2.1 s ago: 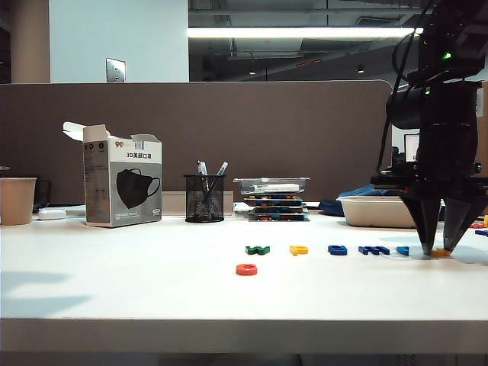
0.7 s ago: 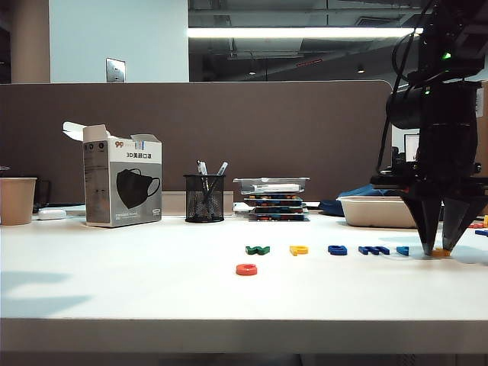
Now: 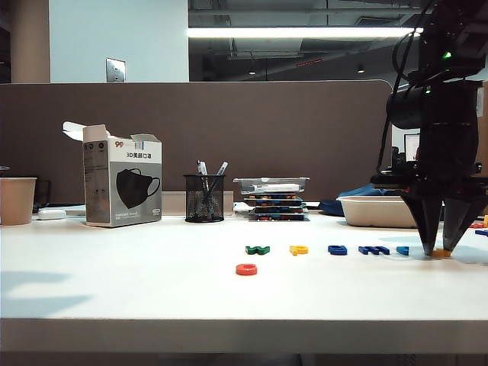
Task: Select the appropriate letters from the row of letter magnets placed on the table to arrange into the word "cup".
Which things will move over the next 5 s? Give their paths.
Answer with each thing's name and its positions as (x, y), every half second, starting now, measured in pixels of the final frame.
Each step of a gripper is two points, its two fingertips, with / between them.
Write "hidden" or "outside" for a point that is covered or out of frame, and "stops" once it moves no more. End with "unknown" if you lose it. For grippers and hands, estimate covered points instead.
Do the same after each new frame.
yellow letter u magnet: (441, 253) (440, 219) (423, 204) (387, 203) (349, 204) (319, 219) (300, 238) (290, 258) (287, 264) (286, 266) (284, 269)
robot's right gripper: (427, 252)/(445, 252) (424, 222)/(443, 222) (409, 202)/(429, 205) (371, 201)/(391, 204) (334, 201)/(354, 205) (299, 211)/(320, 215) (285, 233)/(306, 237) (275, 252)/(296, 255) (273, 260)/(294, 263) (270, 261)/(292, 263) (270, 269)/(292, 271)

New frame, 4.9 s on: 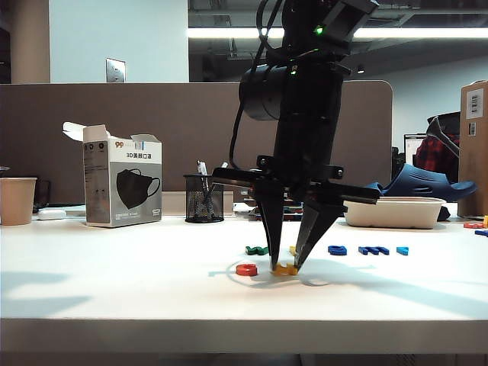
robot's right gripper: (271, 268)/(293, 270) (271, 271)/(293, 273) (267, 271)/(296, 274) (264, 271)/(297, 274) (265, 270)/(297, 273) (263, 268)/(296, 272) (272, 265)/(305, 269) (263, 263)/(295, 269) (260, 255)/(293, 261) (271, 194)/(301, 201) (260, 147)/(291, 158)

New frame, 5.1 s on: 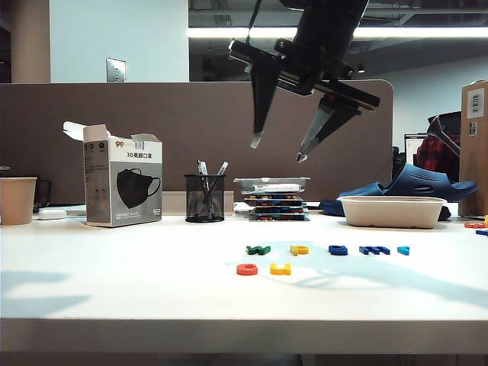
robot's right gripper: (254, 144)/(298, 159) (268, 183)/(308, 191) (271, 223)/(311, 226) (276, 241)/(314, 243) (276, 246)/(312, 248) (276, 246)/(313, 248) (277, 249)/(314, 250) (281, 250)/(309, 251) (283, 250)/(304, 250) stops

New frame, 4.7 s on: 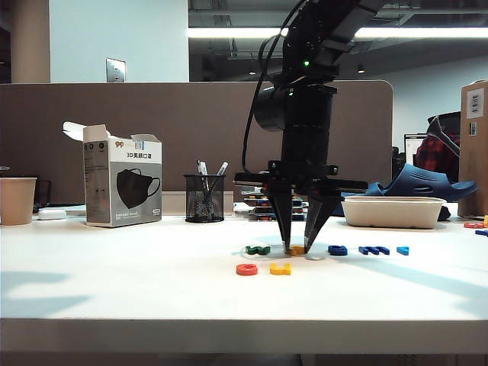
yellow letter p magnet: (296, 250) (295, 248) (292, 232) (300, 212) (303, 183) (305, 174) (311, 175) (323, 192) (331, 226) (329, 239) (324, 270)
robot's right gripper: (284, 250)/(302, 250) (285, 250)/(301, 250) (278, 229)/(294, 230) (290, 211)/(306, 212) (293, 180)/(310, 181) (294, 171)/(311, 173) (295, 163)/(312, 165) (309, 180)/(328, 183) (318, 223)/(338, 226) (313, 234)/(333, 237) (312, 266)/(333, 270)

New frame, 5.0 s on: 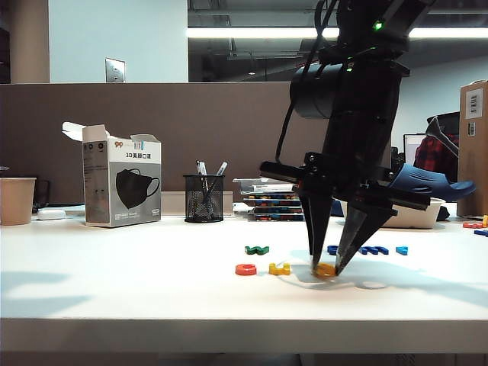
yellow letter p magnet: (324, 271) (317, 268) stops
robot's right gripper: (312, 266)/(333, 270) (306, 265)/(326, 269) (306, 265)/(327, 269) (306, 265)/(327, 269) (298, 262)/(330, 270) (297, 262)/(329, 270) (308, 255)/(340, 263) (306, 220)/(337, 228) (308, 148)/(335, 158) (357, 73)/(359, 73) (466, 23)/(469, 23)

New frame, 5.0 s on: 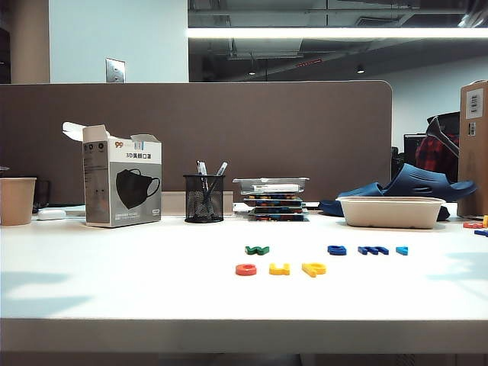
robot's right gripper: (468, 21)/(471, 22) outside outside outside outside outside outside outside outside stops

